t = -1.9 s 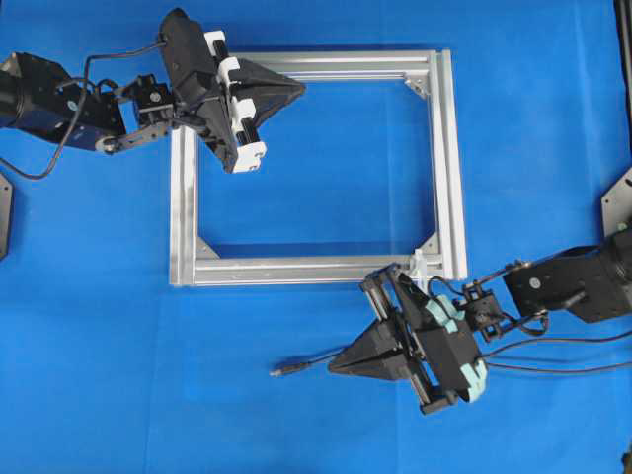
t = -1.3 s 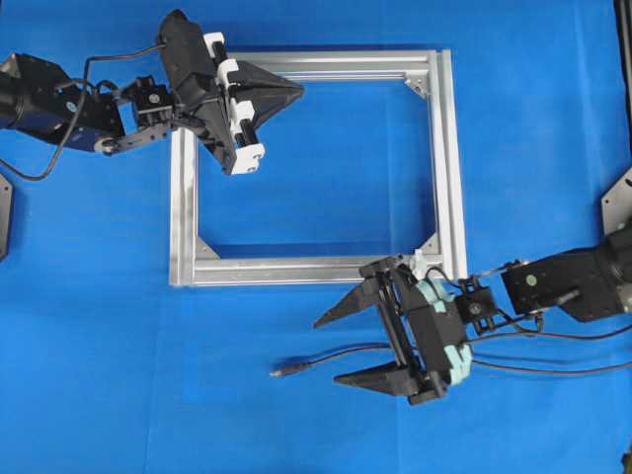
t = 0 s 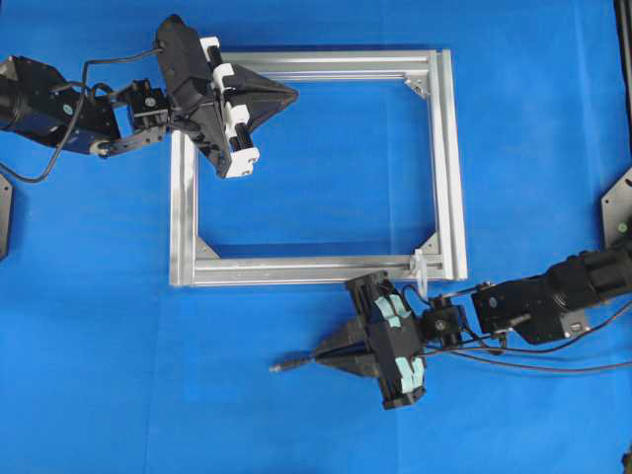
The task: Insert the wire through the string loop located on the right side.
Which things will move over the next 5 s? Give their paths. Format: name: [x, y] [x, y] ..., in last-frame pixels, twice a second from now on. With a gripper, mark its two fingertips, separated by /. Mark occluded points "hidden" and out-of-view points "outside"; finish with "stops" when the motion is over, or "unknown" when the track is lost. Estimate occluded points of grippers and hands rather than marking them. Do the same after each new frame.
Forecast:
black wire with plug: [450, 355] [450, 355] [450, 355] [450, 355] [450, 355] [450, 355] [474, 339] [504, 320] [530, 304] [542, 289] [538, 274]
right gripper: [312, 354]/[314, 359] [313, 354]/[315, 359] [315, 357]/[317, 363] [315, 357]/[317, 363] [315, 356]/[317, 362] [315, 356]/[317, 362] [363, 342]/[365, 348] [422, 324]/[424, 330] [472, 309]/[474, 314] [495, 294]/[497, 299] [488, 277]/[490, 282]

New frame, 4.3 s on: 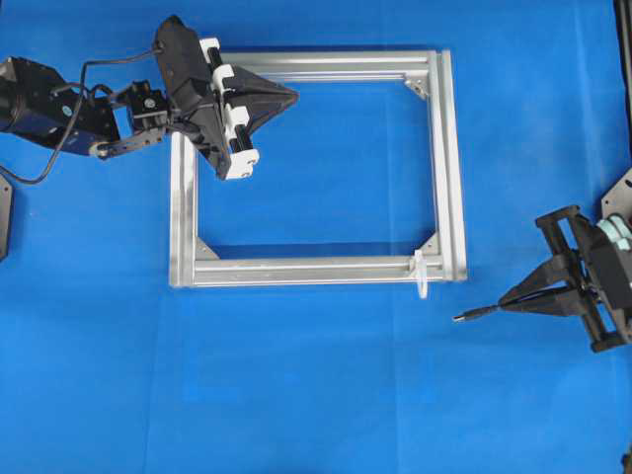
black wire with plug: [543, 296] [540, 281] [536, 266] [533, 254] [533, 254] [533, 254] [527, 257] [517, 263] [507, 270] stops
left gripper: [298, 94]/[298, 99] [299, 95]/[299, 99] [300, 95]/[300, 100] [302, 96]/[302, 101] [302, 97]/[302, 101] [302, 97]/[302, 101] [303, 97]/[303, 101] [303, 96]/[303, 100] [304, 96]/[304, 100] [306, 182]/[306, 186] [309, 284]/[309, 288]
right gripper: [498, 301]/[500, 307] [491, 284]/[493, 290] [485, 268]/[486, 273] [480, 255]/[481, 260] [480, 255]/[481, 260] [480, 255]/[481, 260] [468, 257]/[469, 263] [449, 261]/[450, 268] [430, 265]/[431, 273] stops

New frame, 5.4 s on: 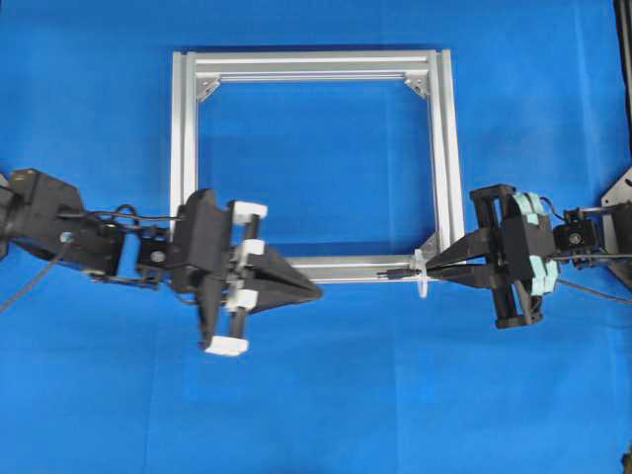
black wire with plug: [506, 271] [506, 271] [506, 271] [506, 271] [506, 271] [506, 271] [506, 271] [506, 274] [501, 278] [482, 278] [439, 286]
left gripper: [322, 290]/[322, 295] [411, 265]/[411, 271] [417, 265]/[417, 272] [412, 241]/[415, 296] [403, 248]/[405, 300] [401, 250]/[403, 301] [400, 257]/[402, 296] [402, 277]/[402, 282] [393, 278]/[393, 284] [356, 272]/[356, 278] [271, 264]/[271, 270]
right gripper: [427, 266]/[428, 274] [427, 266]/[428, 274] [427, 266]/[428, 274] [427, 266]/[428, 274] [427, 266]/[428, 274] [427, 266]/[428, 274] [427, 266]/[428, 274] [426, 264]/[428, 279] [425, 253]/[431, 291] [423, 248]/[433, 296] [422, 246]/[433, 297]

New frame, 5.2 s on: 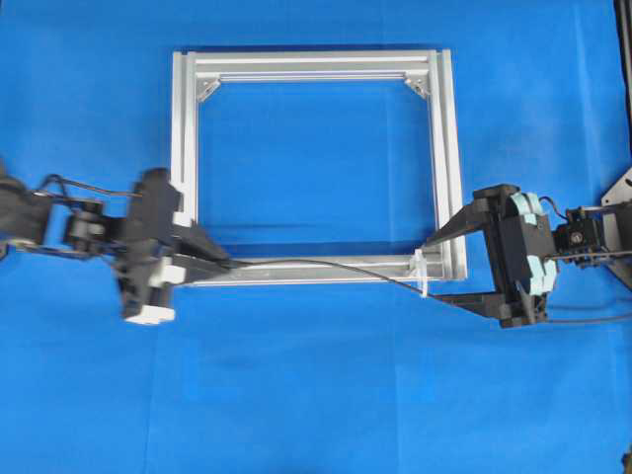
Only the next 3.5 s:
black wire with plug: [419, 290] [405, 284] [391, 277] [407, 273] stops
left gripper: [231, 261]/[231, 268] [195, 255]/[194, 268] [160, 250]/[158, 268] [163, 238]/[160, 283] [165, 234]/[160, 285] [165, 232]/[159, 284] stops
right gripper: [422, 246]/[433, 297] [422, 245]/[434, 297] [423, 245]/[435, 297] [428, 244]/[439, 297] [433, 238]/[445, 293] [439, 232]/[452, 289] stops

